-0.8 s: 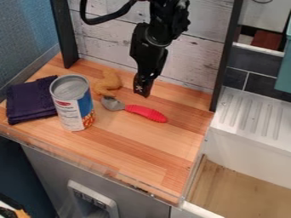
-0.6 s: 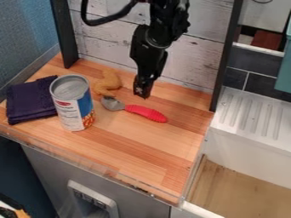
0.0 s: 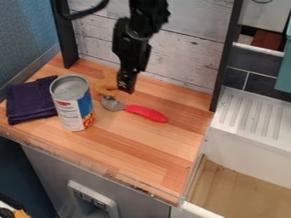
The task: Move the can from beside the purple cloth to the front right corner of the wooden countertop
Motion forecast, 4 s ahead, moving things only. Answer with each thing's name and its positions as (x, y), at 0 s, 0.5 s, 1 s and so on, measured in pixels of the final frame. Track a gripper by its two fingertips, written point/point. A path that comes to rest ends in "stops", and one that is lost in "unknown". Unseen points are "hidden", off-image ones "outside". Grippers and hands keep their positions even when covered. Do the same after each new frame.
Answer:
blue and white food can: (73, 103) (73, 103) (73, 103) (73, 103) (73, 103) (80, 104) (94, 113) (121, 127) (148, 141)
black robot gripper: (130, 93)/(142, 71) (93, 83)/(108, 61) (65, 91)/(80, 70) (37, 100)/(52, 80) (41, 102)/(57, 82) (54, 104)/(70, 84) (69, 116)/(87, 93) (95, 128)/(117, 104) (121, 139)/(147, 115)

